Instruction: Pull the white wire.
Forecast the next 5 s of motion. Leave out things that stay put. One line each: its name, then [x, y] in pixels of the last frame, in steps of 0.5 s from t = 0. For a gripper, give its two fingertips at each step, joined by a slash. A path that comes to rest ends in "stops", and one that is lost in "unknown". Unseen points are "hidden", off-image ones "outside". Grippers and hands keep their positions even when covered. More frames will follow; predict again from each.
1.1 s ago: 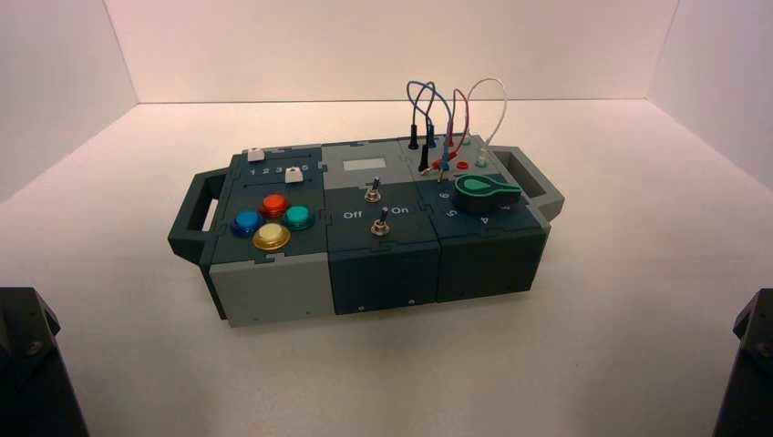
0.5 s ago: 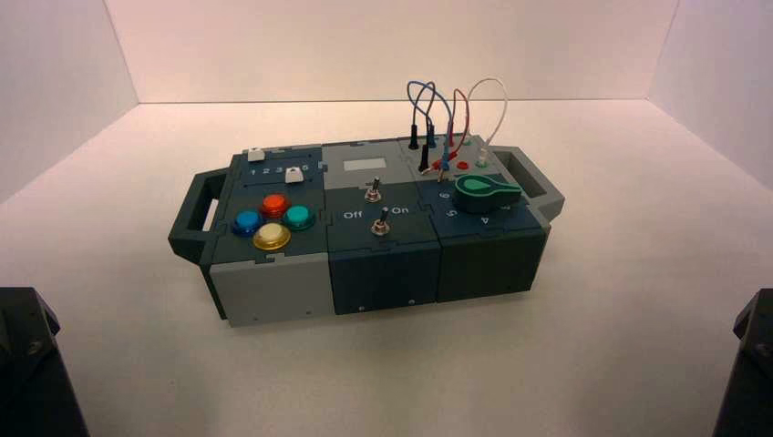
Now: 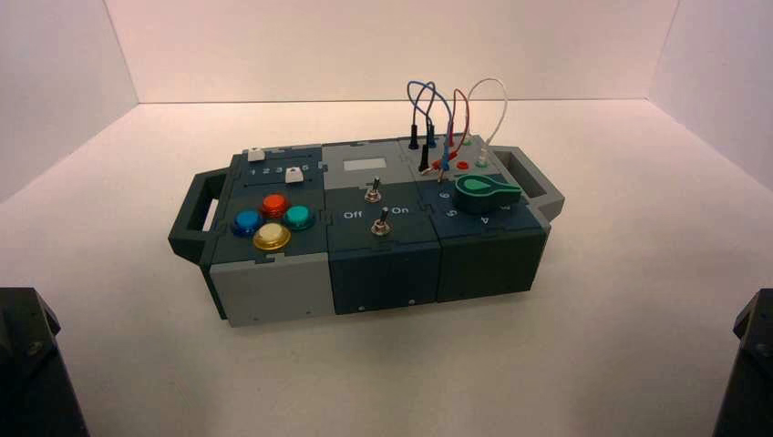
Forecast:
white wire: [487, 117] [487, 117] [487, 117] [487, 117] [487, 117] [487, 117] [486, 118] [486, 118] [484, 116] [483, 105] [484, 99]
robot's left gripper: outside [328, 13]/[328, 13] [388, 101]/[388, 101] [426, 134]/[426, 134] stops
robot's right gripper: outside outside [629, 47]/[630, 47] [560, 96]/[611, 102] [496, 112]/[575, 121] [468, 122]/[542, 128] [458, 138]/[524, 142] [456, 145]/[516, 149] [480, 151]/[493, 152] [487, 99]/[497, 101] [505, 97]/[515, 98]

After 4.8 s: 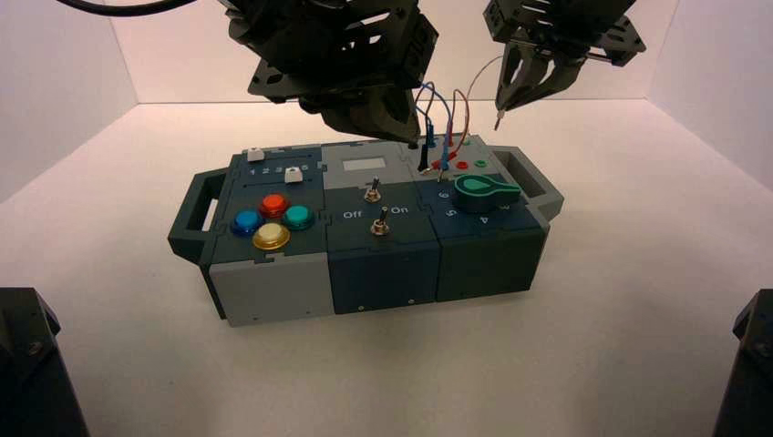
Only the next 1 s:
white wire: [486, 94] [483, 106] [480, 117]
robot's right gripper: [506, 99]/[515, 100] [490, 80]/[500, 81] [435, 84]/[499, 91]

